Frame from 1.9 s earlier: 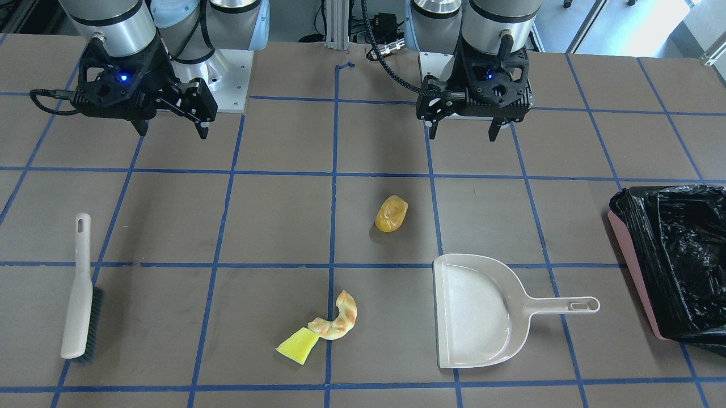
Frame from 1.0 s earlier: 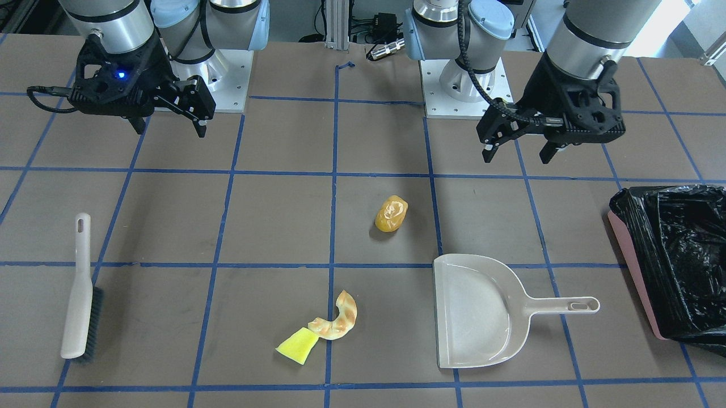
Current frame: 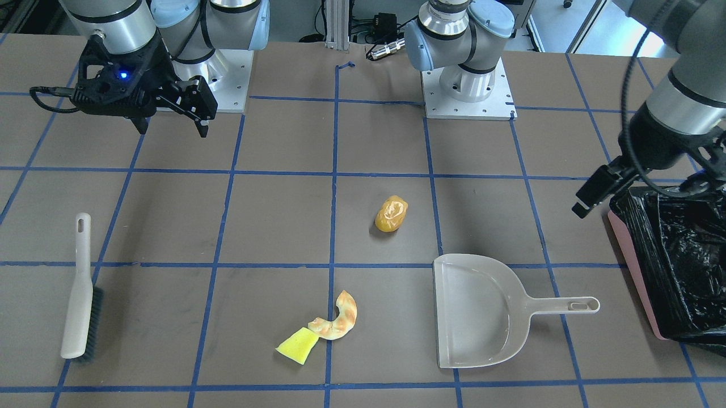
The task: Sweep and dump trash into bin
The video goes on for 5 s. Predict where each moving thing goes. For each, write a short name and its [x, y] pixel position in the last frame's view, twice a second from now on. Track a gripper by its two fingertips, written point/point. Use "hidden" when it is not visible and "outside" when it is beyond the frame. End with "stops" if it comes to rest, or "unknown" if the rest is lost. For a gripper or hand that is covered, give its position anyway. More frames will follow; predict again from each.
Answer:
robot's left gripper: [623, 195]/[600, 223] [628, 205]/[619, 243] [611, 219]/[626, 265] [595, 245]/[617, 292] [578, 275]/[594, 324] [574, 294]/[588, 343] [561, 296]/[574, 341] [554, 283]/[563, 326] [553, 280]/[561, 322] [554, 282]/[560, 318] [553, 293]/[556, 310]
robot's right gripper: [202, 134]/[150, 131] [204, 133]/[149, 131] [202, 135]/[146, 135] [167, 160]/[112, 162] [129, 205]/[73, 208] [112, 217]/[57, 221] [98, 230]/[46, 236] [99, 239]/[49, 245] [100, 239]/[52, 245] stops

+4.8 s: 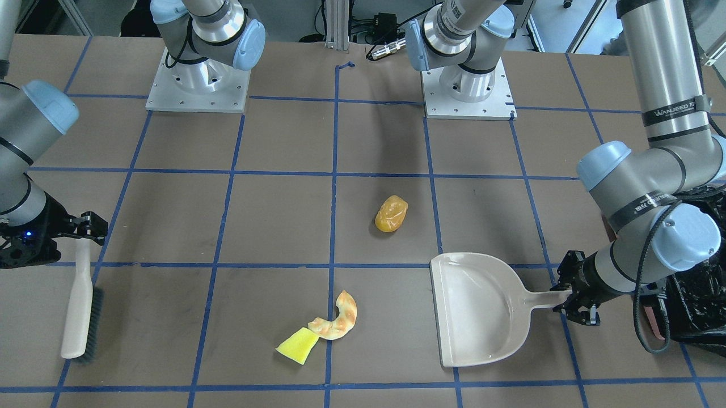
white hand brush: [81, 298] [81, 298] [81, 298] [81, 298] [90, 299] [112, 302] [142, 303] [205, 299] [251, 305] [282, 308] [310, 297]
white dustpan: [490, 307] [490, 304] [493, 322] [480, 335] [461, 338] [438, 328] [416, 319] [403, 315] [396, 317] [391, 320] [382, 321]
curved croissant: [338, 320] [338, 320] [338, 320] [338, 320] [338, 320] [338, 320] [337, 320] [331, 322] [329, 324] [331, 317] [334, 299]
yellow sponge piece: [298, 346] [298, 346] [298, 346] [298, 346] [298, 346] [298, 346] [298, 346] [293, 350] [293, 352] [308, 347] [338, 335]
robot's left gripper: [553, 290]/[557, 311] [555, 302]/[559, 318] [563, 313]/[567, 329] [552, 320]/[557, 338] [515, 322]/[521, 340] [492, 309]/[497, 327] [478, 291]/[481, 308] [464, 292]/[466, 309] [460, 296]/[463, 313] [459, 299]/[461, 316] [451, 300]/[454, 317]
robot's right gripper: [101, 241]/[56, 247] [104, 241]/[64, 246] [101, 242]/[70, 247] [95, 244]/[78, 246] [90, 245]/[76, 247] [114, 251]/[100, 251] [180, 242]/[167, 242] [233, 235]/[220, 234] [256, 252]/[243, 252] [285, 251]/[273, 253] [317, 240]/[305, 241]

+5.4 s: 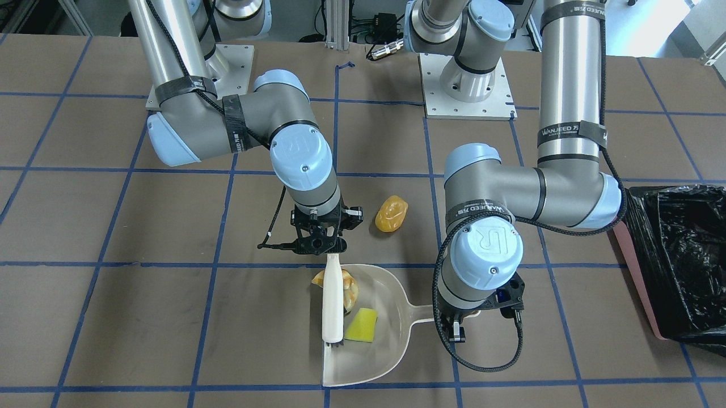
white hand brush: [332, 288] [337, 293] [317, 279] [286, 268] [238, 271] [255, 248] [271, 224] [289, 210] [309, 210] [326, 207] [339, 199]
white dustpan: [374, 322] [362, 319] [352, 312] [349, 307] [367, 300] [399, 266] [430, 231] [455, 211] [469, 213] [470, 215] [457, 216]
curved croissant: [337, 286] [337, 283] [333, 275] [331, 269] [344, 262] [378, 231] [412, 199] [437, 180] [447, 184] [447, 187] [433, 188]
yellow sponge piece: [362, 325] [361, 325] [352, 321] [348, 317] [365, 310] [398, 276] [431, 242] [456, 221] [470, 223] [472, 224] [459, 225]
robot's left gripper: [441, 305]/[443, 321] [429, 305]/[430, 322] [420, 304]/[421, 321] [415, 302]/[414, 319] [434, 299]/[434, 315] [465, 275]/[465, 291] [503, 233]/[503, 248] [529, 204]/[529, 218] [541, 201]/[543, 215] [528, 205]/[531, 218] [513, 204]/[515, 217]
robot's right gripper: [337, 231]/[325, 232] [347, 233]/[335, 233] [338, 229]/[326, 229] [308, 201]/[294, 200] [257, 203]/[243, 201] [247, 192]/[234, 191] [266, 165]/[253, 163] [310, 153]/[298, 151] [325, 159]/[313, 157] [343, 157]/[332, 155] [354, 148]/[343, 146]

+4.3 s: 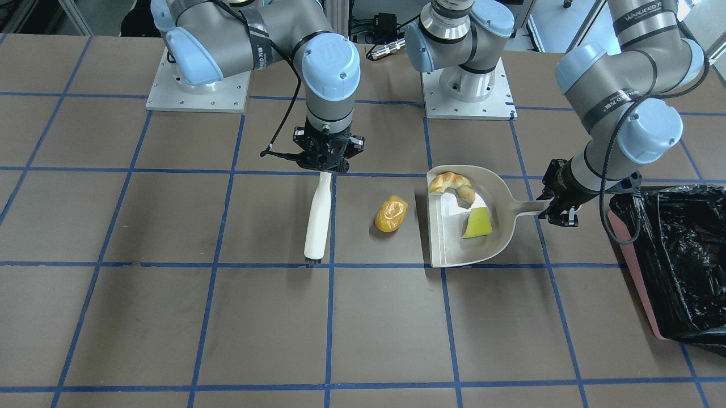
white hand brush: [320, 211] [333, 203] [346, 194] [366, 195] [391, 202] [394, 201] [370, 196] [319, 219] [269, 242] [211, 254] [150, 262]
white dustpan: [476, 214] [463, 216] [449, 217] [440, 218] [434, 220] [421, 222] [413, 223] [438, 230] [463, 238] [510, 245] [565, 252]
golden potato: [391, 214] [390, 215] [388, 215] [399, 224] [418, 240] [411, 243] [404, 244] [432, 254] [460, 264] [511, 272] [570, 280]
curved croissant: [453, 186] [439, 188] [425, 190] [419, 192] [419, 194] [415, 196] [407, 198] [429, 205] [452, 211] [494, 217] [545, 223]
yellow sponge piece: [478, 223] [464, 225] [451, 226] [444, 229] [442, 233] [432, 234] [423, 235] [450, 243] [478, 250] [525, 257] [581, 263]
robot's left gripper: [537, 204]/[539, 217] [517, 205]/[519, 219] [509, 204]/[511, 217] [496, 204]/[498, 217] [492, 205]/[494, 218] [476, 212]/[477, 226] [470, 217]/[471, 230] [477, 223]/[478, 237] [521, 231]/[525, 246] [570, 233]/[574, 248] [628, 235]/[635, 251]
robot's right gripper: [336, 158]/[325, 157] [351, 151]/[340, 149] [358, 146]/[347, 143] [385, 150]/[374, 148] [406, 161]/[396, 160] [407, 153]/[396, 152] [386, 145]/[374, 143] [348, 155]/[336, 153] [295, 180]/[282, 178] [245, 190]/[231, 189] [179, 204]/[165, 202]

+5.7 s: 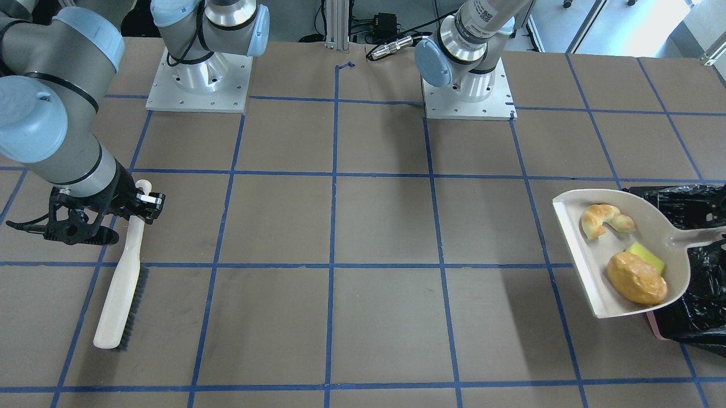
white hand brush: [124, 275] [109, 284] [94, 293] [88, 296] [89, 295] [90, 294] [92, 294] [95, 294] [100, 290] [104, 284] [104, 284]
white dustpan: [630, 249] [667, 246] [705, 242] [724, 233] [723, 220] [723, 207] [722, 209] [721, 211] [722, 216] [724, 221] hidden
golden potato: [636, 279] hidden hidden hidden hidden hidden hidden [694, 313] stops
curved croissant: [606, 219] [651, 217] [697, 216] hidden hidden hidden hidden [720, 228] hidden hidden hidden
robot's left gripper: [718, 233]/outside outside outside outside outside outside outside outside outside outside outside
robot's right gripper: [142, 224]/[127, 224] [120, 241]/[105, 241] [116, 243]/[102, 243] [107, 242]/[94, 242] [108, 242]/[95, 241] [109, 240]/[96, 239] [110, 241]/[97, 240] [113, 241]/[95, 241] [116, 241]/[90, 241] [113, 243]/[78, 242] [107, 239]/[63, 238]

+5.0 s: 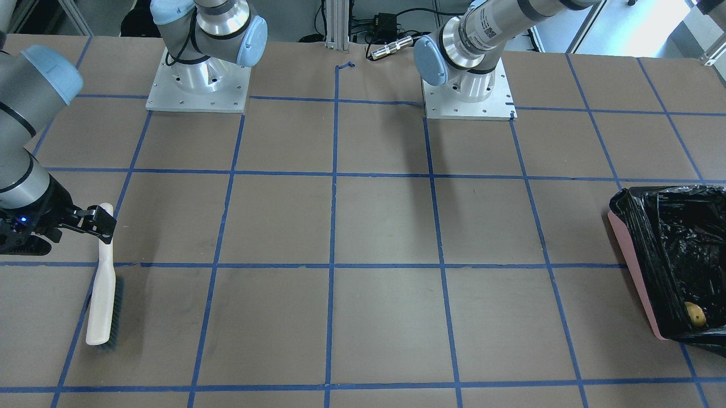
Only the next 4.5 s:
white dustpan: hidden hidden hidden hidden hidden hidden hidden [680, 293] [615, 327] [570, 330]
robot's left gripper: outside outside outside outside outside outside outside outside [695, 319]/[705, 339] [647, 317]/[654, 336]
robot's right gripper: [107, 240]/[64, 238] [125, 221]/[73, 220] [139, 200]/[86, 198] [139, 194]/[85, 192] [147, 175]/[91, 173] [177, 160]/[121, 160] [195, 146]/[141, 147] [200, 141]/[145, 143] stops

